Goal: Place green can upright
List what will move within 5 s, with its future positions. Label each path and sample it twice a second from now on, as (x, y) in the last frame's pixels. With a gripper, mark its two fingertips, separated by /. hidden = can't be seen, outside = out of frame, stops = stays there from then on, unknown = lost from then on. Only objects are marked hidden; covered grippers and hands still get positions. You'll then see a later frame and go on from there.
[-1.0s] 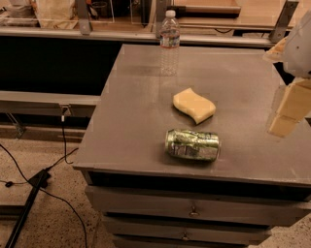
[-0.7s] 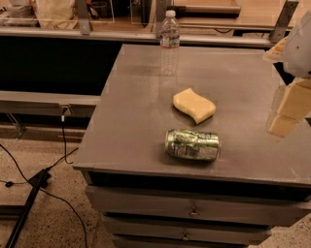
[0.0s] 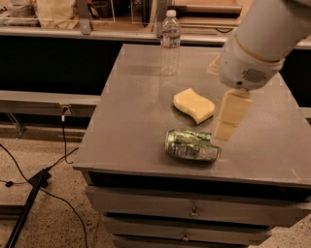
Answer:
green can: (192, 145) (192, 145) (192, 145) (192, 145) (192, 145) (192, 145) (191, 144) (199, 121) (211, 93) (207, 91) (205, 94)
robot gripper: (217, 144)/(209, 71) (187, 148)/(186, 78) (179, 152)/(179, 83) (174, 159)/(175, 95) (168, 167)/(171, 108) (164, 169)/(166, 120) (164, 163)/(161, 135) (172, 136)/(167, 112) (184, 107)/(178, 81) (180, 102)/(174, 77) (185, 101)/(179, 76)

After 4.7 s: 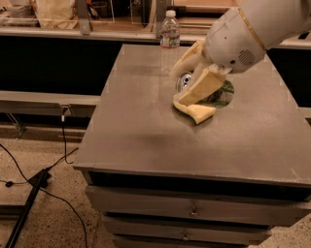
green can: (205, 90) (205, 96) (207, 98) (210, 99) (217, 104) (226, 110) (230, 115) (231, 117) (234, 120) (239, 123) (239, 123)
robot gripper: (178, 100)/(173, 75) (189, 101)/(182, 77) (194, 99)/(187, 77) (197, 97)/(191, 75) (205, 97)/(200, 78) (216, 99)/(211, 82) (223, 101)/(218, 86) (227, 103)/(222, 89) (238, 114)/(225, 86) (254, 127)/(232, 83) (269, 132)/(242, 74)

